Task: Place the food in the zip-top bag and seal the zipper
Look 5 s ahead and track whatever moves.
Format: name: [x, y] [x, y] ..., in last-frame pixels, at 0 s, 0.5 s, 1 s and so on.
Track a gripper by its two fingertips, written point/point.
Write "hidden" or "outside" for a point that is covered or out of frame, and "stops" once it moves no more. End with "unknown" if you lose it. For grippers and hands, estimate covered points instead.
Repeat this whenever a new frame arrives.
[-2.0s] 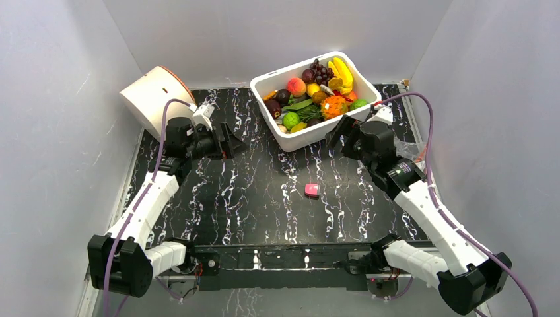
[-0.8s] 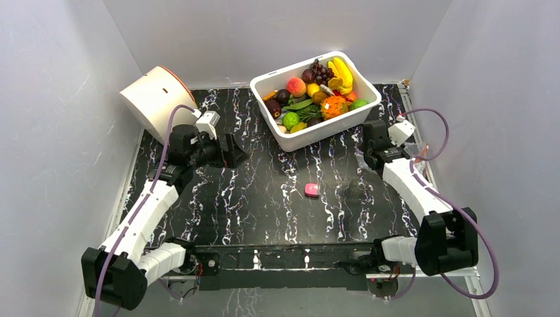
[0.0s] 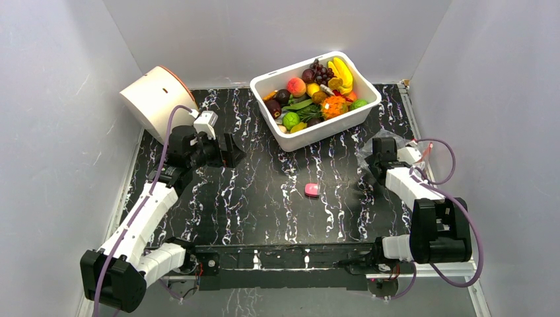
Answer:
clear zip-top bag with orange zipper: [394, 155] [393, 155] [391, 155] [389, 155] [379, 143] [348, 144] [306, 160] [280, 180] [270, 178] [268, 171] [271, 157]
robot's left gripper: [225, 151]/[245, 154] [224, 151]/[244, 154] [222, 152]/[243, 157] [231, 152]/[249, 159] [242, 148]/[255, 164] [250, 145]/[260, 167] [259, 143]/[267, 167] [264, 169]/[265, 179] [262, 172]/[262, 172] [257, 161]/[257, 161] [254, 148]/[254, 148]
robot's right gripper: [374, 163]/[380, 173] [375, 167]/[379, 174] [380, 168]/[380, 168] [384, 158]/[384, 158] [378, 135]/[378, 135] [349, 142]/[349, 142] [309, 159]/[309, 159] [280, 175]/[280, 175] [280, 167]/[285, 165] [300, 169]/[306, 164] [309, 161]/[315, 159]

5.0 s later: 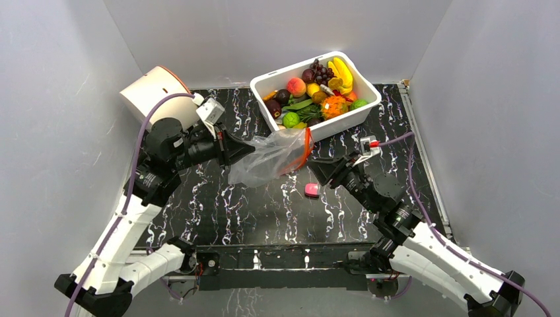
clear zip-top bag with orange zipper: [271, 157] [268, 161] [272, 163] [274, 160] [276, 152] [280, 160] [273, 161] [265, 162] [260, 164] [262, 168] [255, 170]
robot's left gripper: [254, 147]/[254, 147] [251, 152]/[251, 152] [250, 153]/[250, 153] [237, 144]/[255, 150] [222, 146]/[245, 148] [244, 151]/[260, 155] [252, 154]/[261, 155] [254, 154]/[254, 154] [251, 154]/[251, 154] [252, 162]/[252, 162] [253, 166]/[253, 166]
robot's right gripper: [309, 161]/[314, 159] [299, 166]/[304, 164] [298, 166]/[298, 166] [302, 169]/[302, 169] [303, 167]/[303, 167] [283, 167]/[283, 167] [276, 167]/[276, 167] [278, 171]/[278, 171] [284, 182]/[286, 183] [284, 164]/[295, 166] [270, 165]/[270, 165]

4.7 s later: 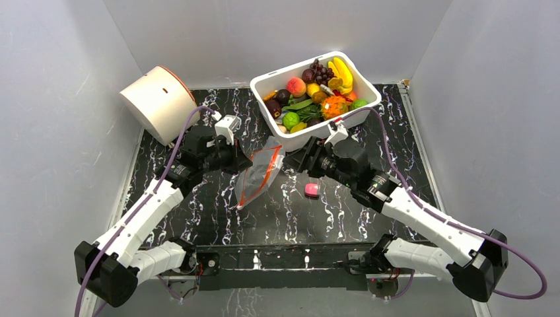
clear zip-top bag with orange zipper: [259, 172] [253, 169] [246, 166] [242, 166] [240, 167] stops
robot's left gripper: [252, 163]/[252, 163] [253, 165]/[253, 165] [253, 162]/[253, 162] [257, 161]/[257, 161] [246, 163]/[246, 163] [239, 164]/[239, 164] [239, 168]/[239, 168] stops
robot's right gripper: [285, 160]/[294, 162] [261, 168]/[261, 168] [260, 170]/[260, 170] [266, 171]/[266, 171] [251, 171]/[256, 169] [256, 135]/[270, 129] [287, 108]/[310, 102] [312, 96]/[335, 90] [319, 101]/[341, 95] [324, 103]/[345, 95] [326, 104]/[347, 95]

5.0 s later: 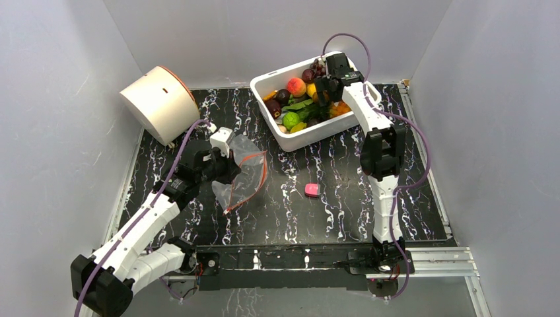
toy pineapple: [329, 108] [329, 108] [329, 107] [326, 104] [311, 101] [295, 100] stops
robot's right gripper: [327, 102]/[349, 96] [330, 100]/[345, 96] [330, 98]/[345, 94] [327, 90]/[343, 88] [325, 87]/[330, 87] [305, 104]/[320, 96] [285, 114]/[293, 98] [279, 110]/[284, 94] [276, 107]/[277, 102] [276, 98]/[277, 94] [282, 92]/[284, 89]

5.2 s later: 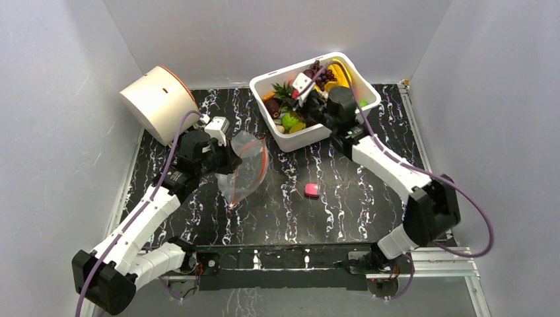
clear zip-top bag with orange zipper: [242, 167] [250, 168] [260, 169] [265, 168] [259, 167] [268, 168] [269, 161] [269, 160] [271, 165] [272, 170] [261, 172]
toy pineapple: [297, 99] [289, 121] [273, 151] [269, 165] [277, 166] [279, 166] [281, 170] [282, 169] [283, 171] [284, 174] [269, 174]
robot's left gripper: [241, 160]/[241, 160] [251, 160]/[251, 160] [256, 156]/[256, 156] [260, 155]/[260, 155] [261, 155]/[261, 155] [264, 153]/[264, 153] [267, 151]/[267, 151] [269, 152]/[269, 152] [272, 155]/[272, 155] [270, 156]/[270, 156] [262, 157]/[262, 157]
robot's right gripper: [284, 96]/[286, 93] [288, 113]/[290, 110] [277, 152]/[277, 148] [275, 165]/[275, 161] [279, 165]/[280, 161] [282, 163]/[283, 160] [283, 169]/[284, 167] [285, 169]/[286, 166] [286, 171]/[287, 168] [288, 172]/[291, 164] [282, 175]/[288, 164]

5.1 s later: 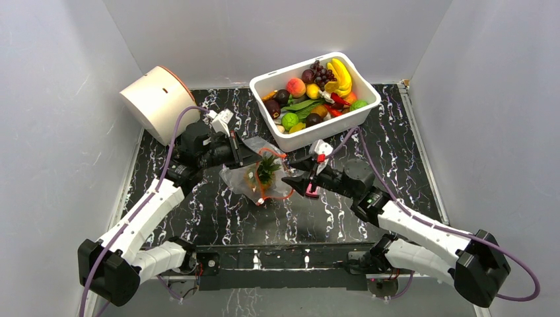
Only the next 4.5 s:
clear zip-top bag with orange zipper: [256, 172] [257, 173] [257, 173] [255, 173] [258, 174] [260, 175] [264, 172] [267, 168] [259, 166] [251, 163]
toy pineapple: [263, 173] [263, 176] [261, 177] [261, 178] [262, 179] [263, 179] [266, 177] [267, 175] [258, 175] [248, 174]
robot's left gripper: [262, 157]/[262, 157] [261, 158]/[261, 158] [260, 157]/[260, 157] [260, 158]/[260, 158] [259, 158]/[259, 158] [259, 158]/[259, 158] [258, 158]/[258, 158] [268, 153]/[268, 153] [256, 151]/[256, 151] [256, 146]/[256, 146]
robot's right gripper: [282, 177]/[288, 166] [279, 173]/[286, 168] [287, 176]/[295, 174] [289, 179]/[296, 178] [291, 177]/[297, 176] [292, 176]/[301, 175] [292, 178]/[292, 178] [273, 157]/[273, 157] [272, 147]/[272, 147] [261, 161]/[261, 161]

